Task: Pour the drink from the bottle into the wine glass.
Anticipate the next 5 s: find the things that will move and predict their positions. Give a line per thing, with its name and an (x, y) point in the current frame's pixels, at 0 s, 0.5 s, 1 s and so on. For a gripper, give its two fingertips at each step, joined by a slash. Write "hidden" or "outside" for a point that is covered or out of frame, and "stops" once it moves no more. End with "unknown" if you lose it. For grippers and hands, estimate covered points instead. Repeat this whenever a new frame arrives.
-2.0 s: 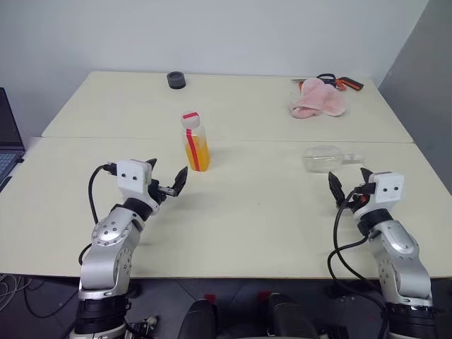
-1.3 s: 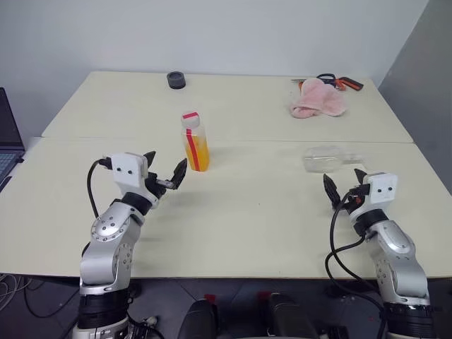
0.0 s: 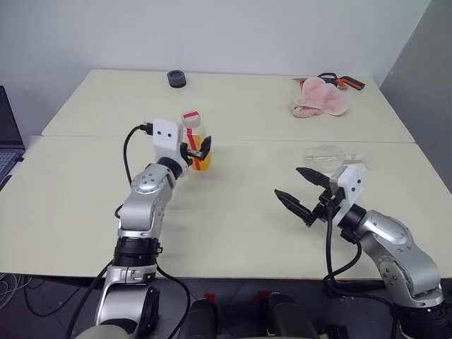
bottle of orange drink: (196, 144) (196, 144) (196, 144) (197, 144) (198, 143) (198, 144) (203, 149) (223, 157) (247, 174) (257, 183) (259, 183)
bottle cap with red stripe: (191, 119) (191, 119) (191, 119) (192, 119) (194, 118) (194, 120) (200, 124) (221, 133) (248, 150) (260, 160) (262, 160)
left gripper: (179, 130)/(210, 136) (182, 125)/(213, 130) (183, 123)/(214, 127) (187, 123)/(211, 126) (190, 123)/(208, 126) (190, 124)/(208, 127) (197, 127)/(215, 133) (221, 135)/(236, 144) (253, 151)/(261, 166) (266, 161)/(269, 181) (268, 161)/(270, 182)
right gripper: (275, 189)/(296, 168) (274, 190)/(295, 169) (273, 191)/(294, 170) (272, 193)/(292, 172) (271, 194)/(292, 172) (268, 193)/(288, 171) (268, 192)/(287, 169) (272, 194)/(292, 170) (275, 186)/(297, 159) (252, 169)/(275, 142) (242, 167)/(261, 144)

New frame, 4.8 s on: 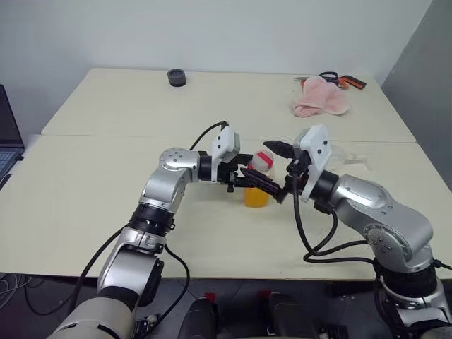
right gripper: (240, 168)/(263, 143) (245, 166)/(258, 146) (250, 167)/(258, 146) (252, 167)/(270, 141) (246, 161)/(276, 140) (248, 157)/(269, 143) (248, 162)/(257, 146) (257, 168)/(268, 142) (249, 165)/(271, 139) (240, 161)/(262, 142) (242, 159)/(257, 147)

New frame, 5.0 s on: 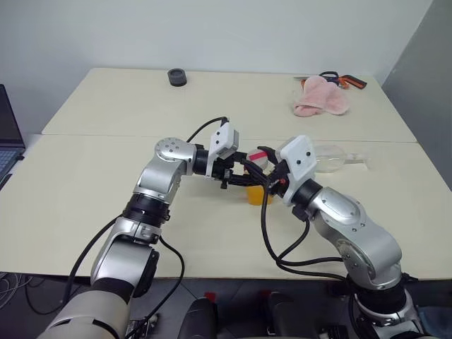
right gripper: (242, 159)/(257, 147) (243, 165)/(250, 148) (249, 171)/(262, 147) (253, 175)/(270, 148) (248, 166)/(270, 139) (247, 162)/(272, 135) (255, 163)/(280, 138) (253, 166)/(277, 139) (243, 163)/(267, 137) (242, 161)/(266, 135) (246, 162)/(270, 136)

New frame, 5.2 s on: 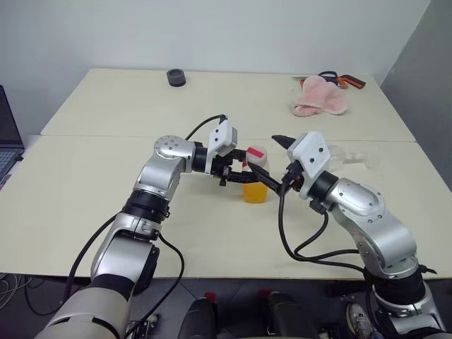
right gripper: (247, 162)/(271, 136) (249, 162)/(273, 138) (250, 162)/(274, 138) (251, 163)/(275, 138) (252, 165)/(275, 140) (254, 167)/(277, 141) (256, 174)/(278, 147) (254, 172)/(276, 145) (249, 160)/(272, 133) (244, 159)/(261, 138) (242, 157)/(253, 142)

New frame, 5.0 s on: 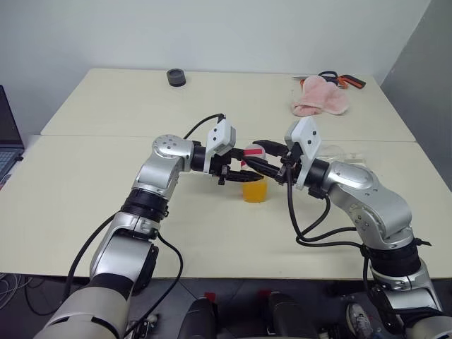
bottle of orange drink: (254, 177) (254, 176) (254, 176) (234, 164) (211, 150) (171, 133) (151, 129) (150, 126) (148, 125) (145, 122) (144, 121)
bottle cap with red stripe: (254, 155) (254, 150) (307, 177) hidden hidden hidden hidden hidden hidden hidden hidden
left gripper: (261, 157)/(264, 177) (261, 157)/(263, 177) (259, 157)/(262, 177) (236, 147)/(242, 164) (209, 133)/(218, 147) (162, 119)/(177, 128) (140, 116)/(156, 124) (138, 113)/(155, 121) (138, 111)/(154, 119) (135, 107)/(151, 115) (136, 105)/(151, 113)
right gripper: (242, 157)/(253, 142) (244, 152)/(254, 137) (295, 179)/(309, 167) (283, 191)/(297, 175) (246, 182)/(263, 158) (204, 179)/(222, 152) (190, 175)/(207, 146) (191, 174)/(208, 145) (189, 171)/(208, 144) (186, 170)/(205, 143) (185, 172)/(204, 144)

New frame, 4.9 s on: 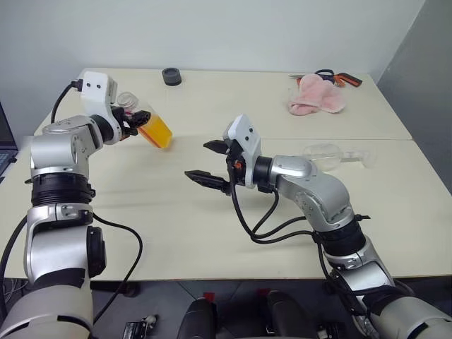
left gripper: (136, 105)/(151, 113) (135, 106)/(150, 115) (134, 108)/(150, 116) (134, 109)/(150, 117) (131, 116)/(154, 126) (128, 123)/(158, 134) (123, 147)/(157, 156) (188, 151)/(210, 171) (229, 159)/(240, 189) (235, 162)/(245, 192) (220, 163)/(233, 191)
right gripper: (184, 172)/(203, 145) (186, 170)/(205, 143) (187, 168)/(207, 142) (188, 166)/(208, 140) (192, 168)/(213, 142) (197, 171)/(218, 144) (222, 187)/(241, 159) (301, 188)/(321, 161) (339, 174)/(353, 146) (347, 163)/(354, 141) (349, 154)/(352, 142)

